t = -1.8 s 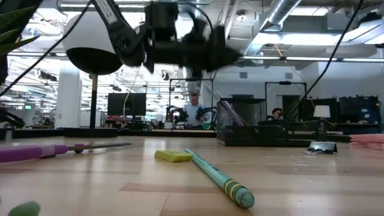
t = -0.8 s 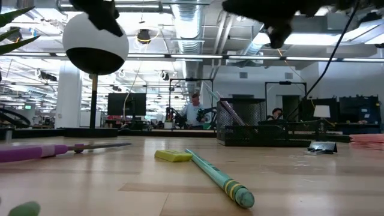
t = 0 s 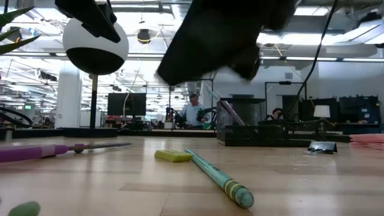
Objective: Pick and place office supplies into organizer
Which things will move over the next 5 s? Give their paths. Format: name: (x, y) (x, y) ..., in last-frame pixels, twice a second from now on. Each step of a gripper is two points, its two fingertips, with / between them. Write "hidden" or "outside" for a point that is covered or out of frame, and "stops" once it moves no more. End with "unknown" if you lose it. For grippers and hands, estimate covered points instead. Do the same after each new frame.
green pencil: (221, 178) (221, 178) (227, 178) (262, 162) (254, 150) stops
robot's right gripper: (169, 84)/(170, 85) (139, 119)/(139, 119) (199, 184)/(199, 184) (273, 153)/(273, 153) (249, 21)/(249, 21) (275, 31)/(275, 31) (274, 104)/(274, 104) (272, 117)/(271, 117) (279, 145)/(276, 146) (272, 126)/(269, 125) (260, 152)/(260, 149)

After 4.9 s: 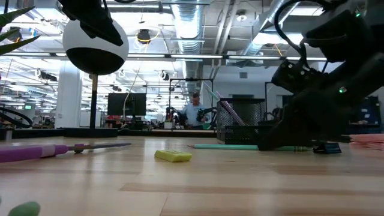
green pencil: (252, 148) (271, 154) (271, 162) (259, 168) (260, 167) (263, 164) stops
robot's right gripper: (261, 149)/(261, 147) (273, 150)/(272, 152) (270, 125)/(268, 131) (203, 90)/(203, 105) (220, 170)/(224, 169) (226, 170)/(229, 165) (242, 64)/(245, 71) (304, 137)/(302, 140) (300, 137)/(301, 135) (295, 184)/(299, 179) (295, 193)/(298, 187)

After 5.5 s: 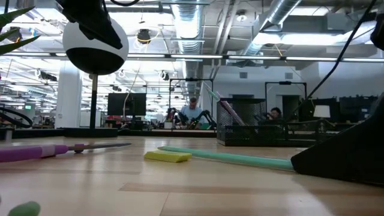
green pencil: (248, 160) (257, 126) (266, 91) (269, 77) (263, 92) (257, 105) (256, 105) stops
robot's left gripper: (121, 47)/(118, 43) (121, 47)/(118, 42) (120, 48)/(117, 44) (119, 49)/(116, 45) (118, 50)/(115, 47) (118, 50)/(114, 47) (73, 91)/(68, 91) outside outside outside outside
robot's right gripper: (288, 168)/(288, 168) (251, 63)/(252, 63) (278, 42)/(279, 42) (284, 59)/(284, 59) (282, 68)/(283, 68) (266, 69)/(270, 71) (230, 28)/(233, 31) (233, 35)/(237, 38) (231, 47)/(235, 50) (226, 43)/(231, 46) (227, 44)/(231, 47)

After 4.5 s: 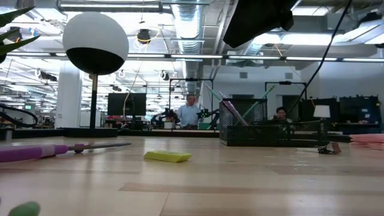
teal pen: hidden hidden hidden hidden (32, 143) (32, 143) (32, 143) (32, 143) (32, 143) (35, 143) (46, 142)
robot's left gripper: outside outside outside outside (67, 133)/(67, 133) (114, 104)/(114, 104) (47, 78)/(47, 78) (39, 115)/(32, 115) (45, 128)/(31, 130) (51, 143)/(39, 148) (71, 142)/(70, 143)
robot's right gripper: (226, 43)/(231, 46) (227, 44)/(231, 47) (227, 44)/(231, 47) (227, 44)/(232, 47) (221, 38)/(226, 41) (226, 37)/(231, 40) (239, 23)/(244, 27) (238, 21)/(243, 26) stops

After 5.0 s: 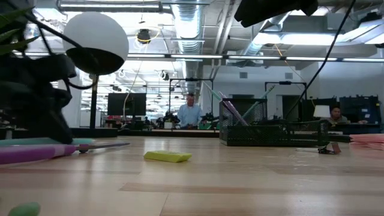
teal pen: (46, 142) (72, 141) (77, 141) (77, 141) (77, 141) (77, 141) (77, 141) (77, 141) (104, 125) (148, 98) (192, 72)
robot's left gripper: (71, 142)/(70, 143) (124, 124)/(124, 124) (139, 122)/(139, 122) (88, 121)/(88, 121) (83, 129)/(81, 128) (88, 128)/(87, 126) (88, 139)/(88, 138) (91, 149)/(92, 148) (95, 149)/(95, 150) (125, 127)/(125, 127) (205, 82)/(205, 81)
robot's right gripper: (237, 20)/(242, 25) (236, 20)/(241, 24) (239, 18)/(244, 23) (238, 17)/(243, 22) (236, 15)/(241, 20) (232, 20)/(237, 25) (229, 25)/(235, 29) (229, 25)/(235, 29) (230, 25)/(235, 29) (228, 22)/(233, 26) outside/(262, 4)

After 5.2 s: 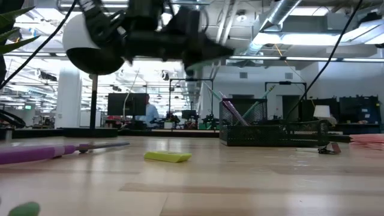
teal pen: (210, 61) (211, 42) (213, 23) (212, 8) (203, 4) (200, 2) stops
robot's left gripper: (232, 52)/(232, 52) (245, 12)/(245, 11) outside outside outside outside stops

